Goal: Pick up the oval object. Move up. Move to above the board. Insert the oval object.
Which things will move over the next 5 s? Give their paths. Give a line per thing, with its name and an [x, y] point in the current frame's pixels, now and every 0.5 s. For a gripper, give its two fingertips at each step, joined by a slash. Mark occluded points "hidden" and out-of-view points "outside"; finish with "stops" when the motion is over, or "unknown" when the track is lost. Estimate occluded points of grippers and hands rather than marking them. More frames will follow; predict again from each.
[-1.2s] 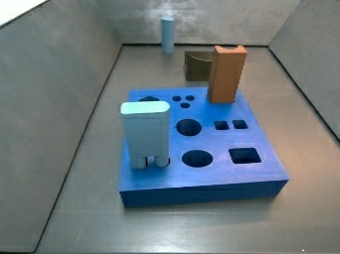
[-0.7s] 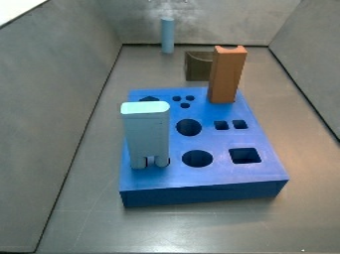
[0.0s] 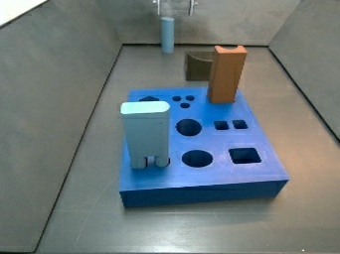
light blue oval peg: [167, 35] [167, 35] [170, 35] [172, 33] [173, 30] [173, 22] [170, 9] [167, 2] hidden hidden hidden
gripper: [190, 15]/[163, 14] [186, 27]/[160, 27] [178, 30]/[167, 30] [179, 31]/[168, 31] [180, 31]/[168, 31] [182, 16]/[169, 17] outside outside outside outside outside

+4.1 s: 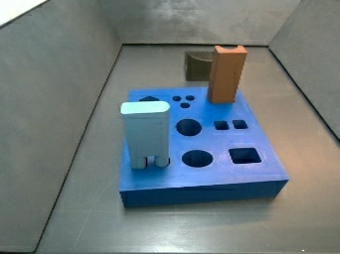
light blue oval peg: hidden hidden hidden hidden hidden hidden [182, 20] [189, 54] [197, 79] [206, 100] [210, 119]
gripper: outside outside outside outside outside outside outside [216, 57]/[185, 49] [211, 76]/[187, 63] [231, 102]/[209, 86] [221, 127]/[211, 108]

